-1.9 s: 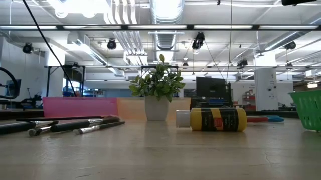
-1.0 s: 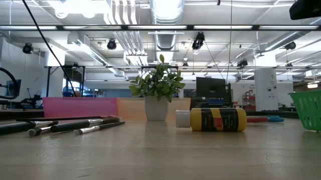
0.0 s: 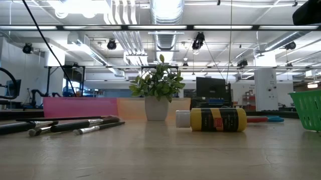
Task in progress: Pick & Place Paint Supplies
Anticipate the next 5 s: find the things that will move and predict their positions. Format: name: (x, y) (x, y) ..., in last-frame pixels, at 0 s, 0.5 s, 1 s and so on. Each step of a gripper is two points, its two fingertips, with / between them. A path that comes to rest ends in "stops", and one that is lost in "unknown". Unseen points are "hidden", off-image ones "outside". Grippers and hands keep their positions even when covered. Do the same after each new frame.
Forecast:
robot's right gripper: outside outside (295, 39)/(275, 46) (276, 66)/(276, 67) (291, 94)/(291, 94) (299, 101)/(298, 102) (302, 102)/(302, 102) (254, 78)/(253, 78) (206, 60)/(200, 66) (189, 88)/(179, 93) (177, 123)/(173, 120)

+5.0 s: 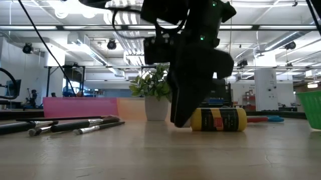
yellow paint bottle with white cap: (213, 120) (213, 120) (214, 120) (211, 118) (214, 119) (210, 117) (200, 105) (185, 73) (179, 71) (174, 69) (181, 68)
robot's right gripper: (177, 123)/(173, 120) (184, 115)/(180, 114) (184, 117)/(181, 116) (180, 114)/(178, 115) (190, 124)/(183, 125) (184, 128)/(181, 127) (161, 103)/(158, 103) (156, 33)/(156, 39) (155, 33)/(155, 40) (152, 34)/(150, 40) outside

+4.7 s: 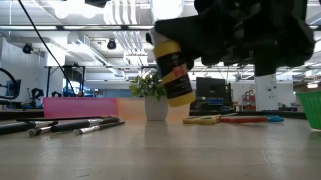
yellow paint bottle with white cap: (172, 68) (186, 68) (201, 68) (202, 79) (198, 91) (190, 95) (170, 108) (150, 127) stops
robot's left gripper: outside outside outside outside outside outside outside outside outside outside (110, 4)/outside
robot's right gripper: (154, 29)/(148, 36) outside/(181, 4) (202, 21)/(183, 27) (200, 36)/(181, 41) (196, 43)/(178, 47) (184, 56)/(168, 61) (181, 60)/(153, 72) (177, 51)/(150, 65) (148, 77)/(120, 96) (172, 40)/(145, 49) (154, 73)/(123, 75)

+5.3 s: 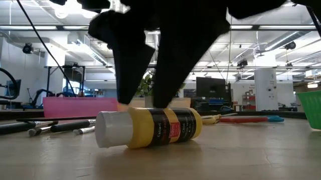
yellow paint bottle with white cap: (150, 127) (150, 127) (152, 127) (157, 91) (165, 40) (173, 41) (182, 42) (183, 64) (174, 74) (161, 94) (164, 96)
robot's right gripper: (163, 103)/(130, 100) (169, 114)/(136, 109) (171, 135)/(142, 127) (162, 98)/(147, 97) outside/(153, 4) outside/(179, 8) (180, 33)/(171, 39) (181, 53)/(171, 59) (171, 63)/(161, 68) (158, 82)/(148, 87) (162, 85)/(152, 89)

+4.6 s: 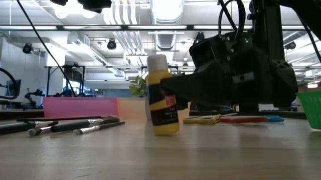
yellow paint bottle with white cap: (162, 96) (165, 96) (165, 96) (165, 96) (166, 96) stops
robot's left gripper: (111, 4)/outside (111, 3)/outside (111, 4)/outside (128, 3)/outside (156, 23)/(134, 24) (148, 38)/(125, 36) (155, 35)/(148, 34) (161, 46)/(160, 46) (165, 57)/(165, 57) (169, 65)/(168, 65) (168, 66)/(168, 66)
robot's right gripper: (159, 84)/(150, 88) (162, 87)/(152, 90) (162, 88)/(152, 92) (162, 88)/(152, 92) (163, 88)/(153, 92) (163, 87)/(153, 92) (162, 87)/(152, 92) (162, 87)/(153, 92) (163, 87)/(153, 91) (164, 86)/(154, 91) (167, 80)/(151, 89)

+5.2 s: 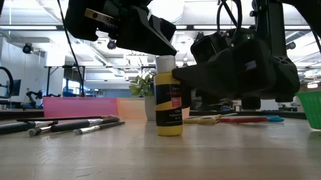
yellow paint bottle with white cap: (168, 96) (169, 96) (172, 96) (172, 96) (172, 96) (172, 96) (172, 96) (172, 96) (172, 96) (171, 96) (191, 87)
robot's left gripper: (168, 66)/(168, 66) (173, 58)/(172, 58) (176, 44)/(170, 43) outside outside (81, 5)/(71, 2) stops
robot's right gripper: (171, 76)/(150, 88) (190, 55)/(164, 70) (191, 56)/(165, 71) (187, 51)/(170, 62) (197, 23)/(180, 42) (180, 40)/(161, 58) (180, 55)/(162, 69) (178, 60)/(161, 72) (178, 62)/(161, 74) (174, 68)/(165, 73) (191, 57)/(182, 62)

